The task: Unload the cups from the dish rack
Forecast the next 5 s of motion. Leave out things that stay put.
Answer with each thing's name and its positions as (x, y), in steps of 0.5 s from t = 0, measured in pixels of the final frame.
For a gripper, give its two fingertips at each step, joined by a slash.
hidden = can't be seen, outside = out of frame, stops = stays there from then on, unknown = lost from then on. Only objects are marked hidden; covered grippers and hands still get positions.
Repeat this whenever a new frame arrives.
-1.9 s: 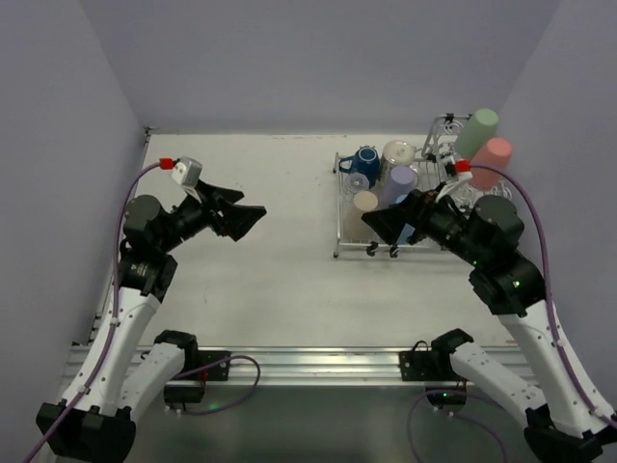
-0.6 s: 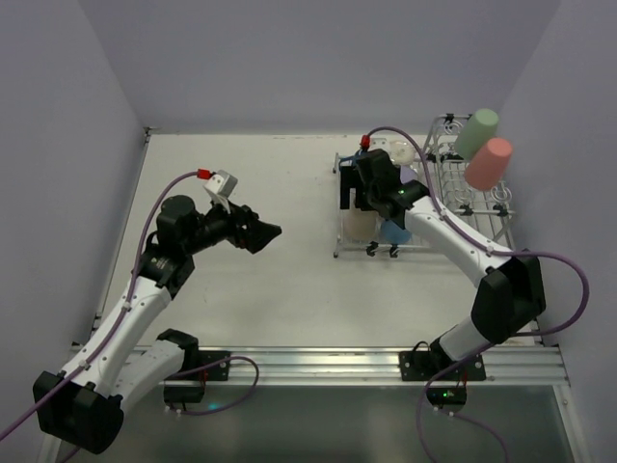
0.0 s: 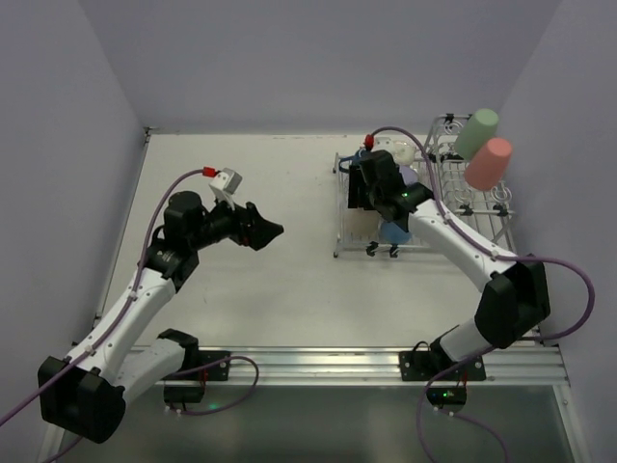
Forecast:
beige cup: (361, 216) (326, 188) (298, 199) (277, 189) (221, 170) (185, 179) stops
robot's left gripper: (261, 217)/(282, 228) (269, 205)/(284, 216) (274, 209)/(280, 217) (275, 210)/(275, 210) (235, 149)/(236, 149) (199, 187)/(200, 187) (195, 180)/(196, 180) (184, 178)/(199, 175) (170, 160)/(202, 152) (230, 165)/(260, 170) (258, 226)/(281, 242)
robot's right gripper: (354, 195)/(377, 195) (340, 163)/(359, 162) (311, 184)/(319, 184) (296, 186)/(303, 189) (297, 218)/(318, 212) (290, 263)/(314, 244) (288, 268)/(312, 249) (288, 269)/(312, 250) (291, 263)/(316, 245) (335, 209)/(368, 203) (376, 204)/(411, 206)

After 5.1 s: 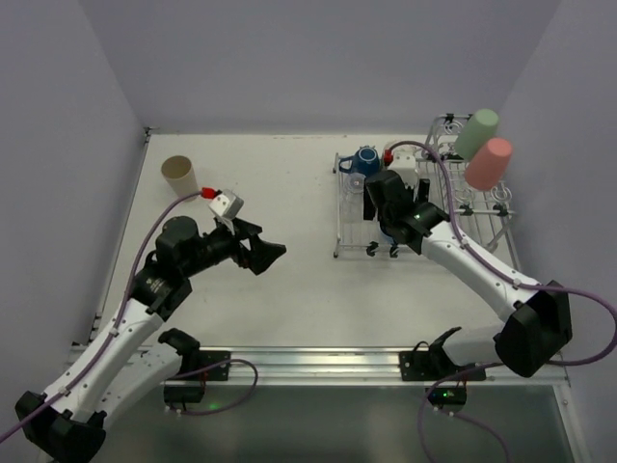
light blue cup: (400, 220) (400, 220) (400, 220) (397, 218) (392, 209) (355, 199) (316, 203) (280, 176) (216, 156) (170, 143) (175, 153)
robot's left gripper: (262, 229)/(284, 247) (267, 237)/(290, 257) (267, 237)/(291, 256) (266, 236)/(290, 254) (271, 236)/(295, 252) (298, 221)/(313, 230) (311, 219)/(314, 221) (280, 163)/(281, 163) (191, 138)/(193, 138) (182, 144)/(183, 144) (185, 150)/(187, 150)
robot's right gripper: (377, 204)/(412, 206) (386, 202)/(421, 206) (390, 199)/(424, 205) (387, 209)/(413, 214) (391, 196)/(418, 203) (354, 188)/(373, 188) (324, 203)/(334, 202) (317, 214)/(329, 213) (328, 248)/(345, 238) (327, 269)/(343, 256) (324, 270)/(341, 258)

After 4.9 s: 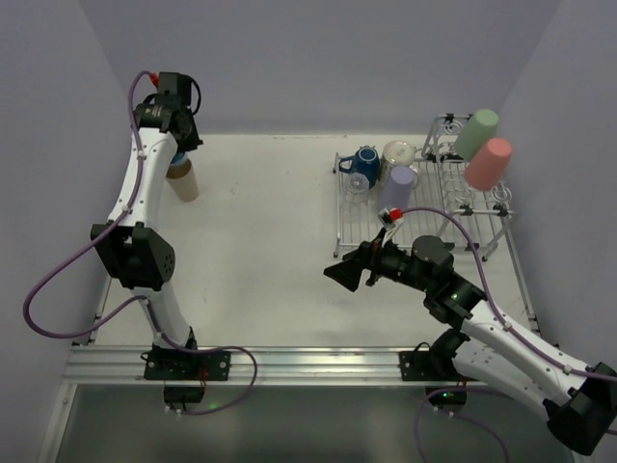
light blue cup: (174, 150) (176, 159) (177, 168) stops
robot's left gripper: (186, 150)/(187, 150) (183, 157)/(185, 157) (186, 165)/(188, 165) (187, 165)/(189, 165) (173, 162)/(188, 158) (171, 149)/(195, 143) (229, 167)/(257, 173) (246, 229)/(270, 244) (258, 239)/(281, 259) (263, 241)/(286, 262) (260, 237)/(284, 256)
robot's right gripper: (325, 270)/(341, 258) (324, 270)/(341, 258) (324, 270)/(341, 258) (323, 272)/(341, 261) (320, 269)/(340, 258) (319, 260)/(340, 250) (344, 205)/(377, 203) (365, 177)/(400, 183) (382, 174)/(414, 185) (385, 174)/(415, 185) (387, 172)/(409, 179)

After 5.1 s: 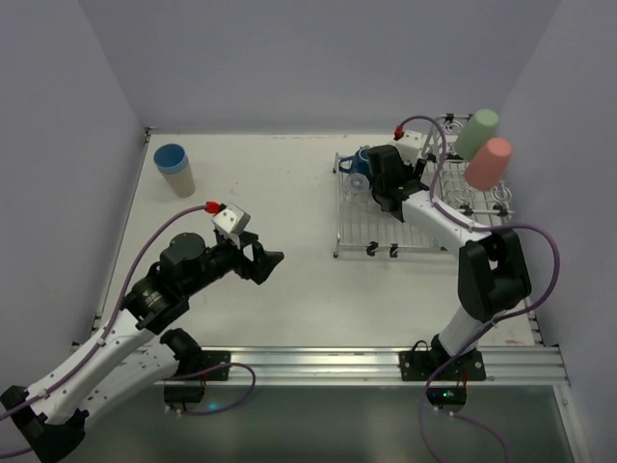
lavender cup: hidden hidden (354, 184) (313, 208) (281, 169) (180, 94) (162, 135) (168, 148) (171, 155) stops
robot's left gripper: (259, 237)/(283, 254) (272, 238)/(293, 253) (302, 226)/(316, 234) (310, 225)/(317, 228) (292, 171)/(294, 172) (184, 101)/(187, 100) (169, 141)/(172, 141) (175, 151)/(178, 150) (180, 154)/(182, 154) (172, 157)/(186, 154) (163, 152)/(194, 146)
robot's right gripper: (387, 173)/(409, 180) (378, 167)/(403, 172) (353, 174)/(373, 174) (325, 203)/(336, 201) (313, 220)/(327, 220) (322, 254)/(340, 246) (323, 272)/(339, 262) (320, 274)/(337, 265) stops

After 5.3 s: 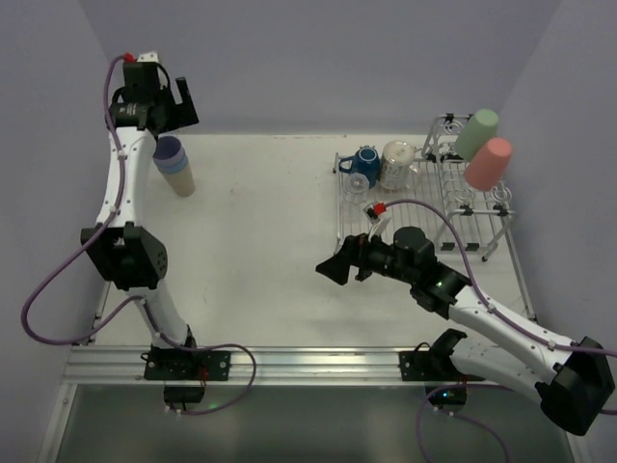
pink cup: (488, 164) (488, 164) (488, 164) (488, 164) (488, 165) (488, 168) (452, 184) (354, 219) (347, 219) (336, 220) (318, 219)
robot's left gripper: (158, 127)/(192, 118) (221, 181)/(249, 191) (270, 244)/(287, 270) (275, 254)/(294, 281) (275, 253)/(294, 280) (274, 253)/(294, 279) (275, 249)/(294, 276) (311, 240)/(320, 258) (316, 237)/(321, 248) (309, 234)/(317, 247) (317, 234)/(317, 234)
robot's right gripper: (317, 267)/(336, 259) (372, 174)/(406, 173) (490, 148)/(529, 170) (476, 152)/(512, 170) (472, 151)/(506, 166) (482, 154)/(509, 166) (471, 172)/(496, 185) (352, 219)/(362, 218) (341, 224)/(347, 221) (345, 223)/(348, 218) (330, 229)/(332, 226)

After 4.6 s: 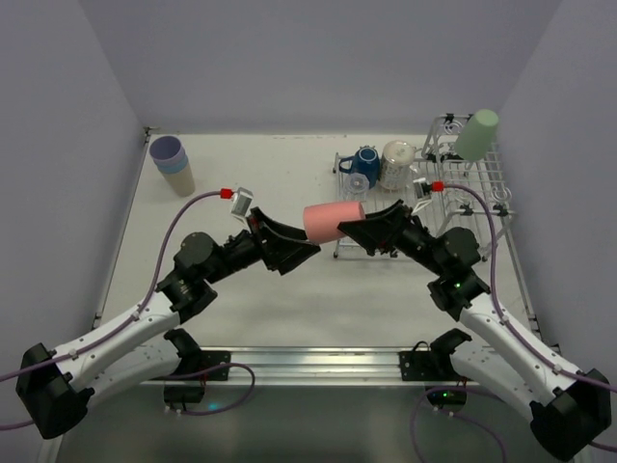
pink cup: (334, 221) (315, 219) (258, 157) (239, 169) (226, 177) stops
robot's left gripper: (310, 233)/(319, 245) (316, 230)/(317, 231) (265, 165)/(266, 165) (240, 188)/(242, 189) (235, 186)/(238, 186) (224, 179)/(248, 181) (217, 140)/(251, 140) (251, 210)/(277, 227) (267, 237)/(291, 260) stops
robot's right gripper: (340, 225)/(344, 220) (329, 229)/(332, 226) (326, 249)/(341, 244) (331, 258)/(349, 248) (327, 261)/(346, 251) (325, 259)/(344, 249) (331, 233)/(352, 222) (452, 118)/(492, 133) (466, 115)/(503, 130) (466, 114)/(503, 127) (469, 119)/(495, 128)

